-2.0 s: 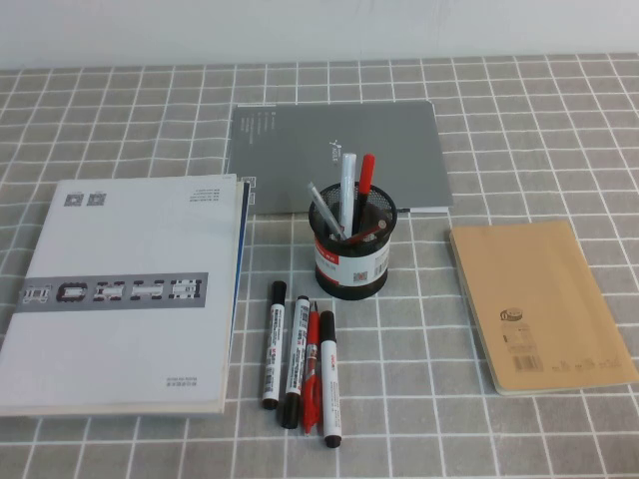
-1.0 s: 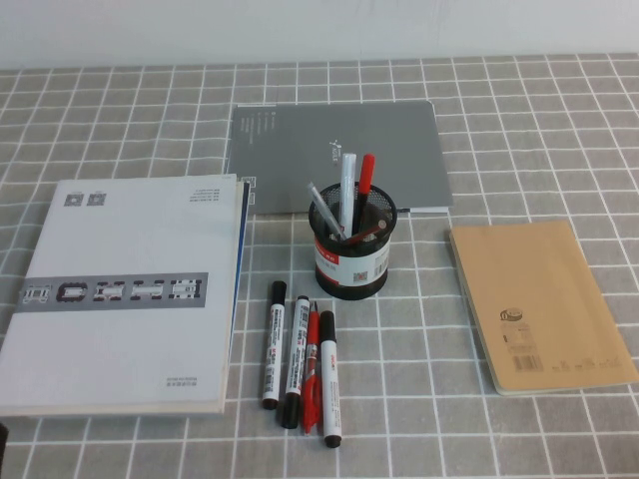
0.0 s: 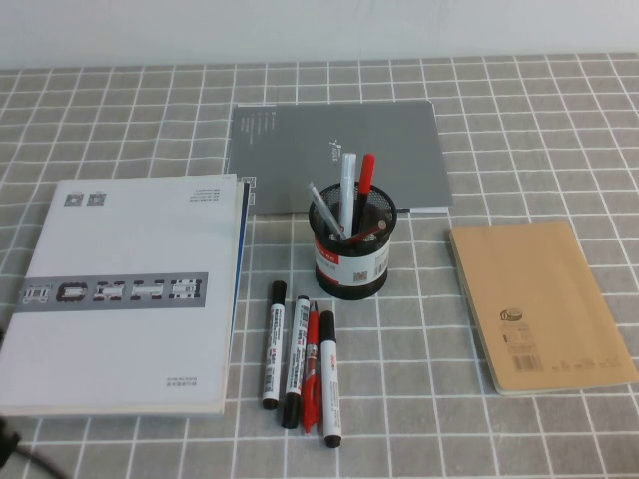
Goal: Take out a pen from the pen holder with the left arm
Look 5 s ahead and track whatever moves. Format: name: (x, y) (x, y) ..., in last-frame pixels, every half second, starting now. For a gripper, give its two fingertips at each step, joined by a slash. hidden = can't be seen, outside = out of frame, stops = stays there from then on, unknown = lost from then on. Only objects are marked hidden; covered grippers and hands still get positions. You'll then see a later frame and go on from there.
grey pen: (339, 231) (339, 231) (339, 231) (339, 231) (339, 231) (339, 231) (339, 231) (341, 219) (296, 205) (189, 216) (260, 349)
black robot gripper: outside outside (144, 185)/(170, 278) (214, 178)/(263, 204) (283, 169)/(314, 173) (310, 169)/(320, 177) (308, 174)/(316, 186) (310, 153)/(317, 184) (274, 118)/(285, 171) (182, 105)/(205, 150) (259, 236)/(268, 257)

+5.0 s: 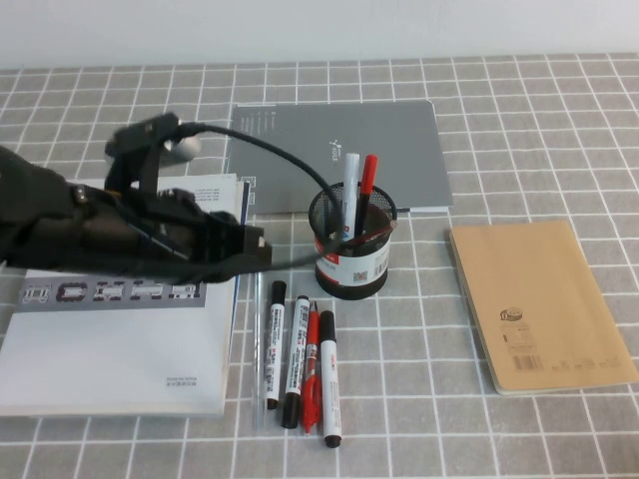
grey pen: (260, 349) (275, 347) (283, 356) stops
black robot gripper: (259, 236)/(268, 257) (264, 232)/(279, 262) (268, 234)/(287, 265) (228, 183)/(240, 206) (184, 221)/(197, 264) (140, 259)/(155, 323) (90, 284)/(113, 377) (20, 328)/(59, 447) outside outside outside

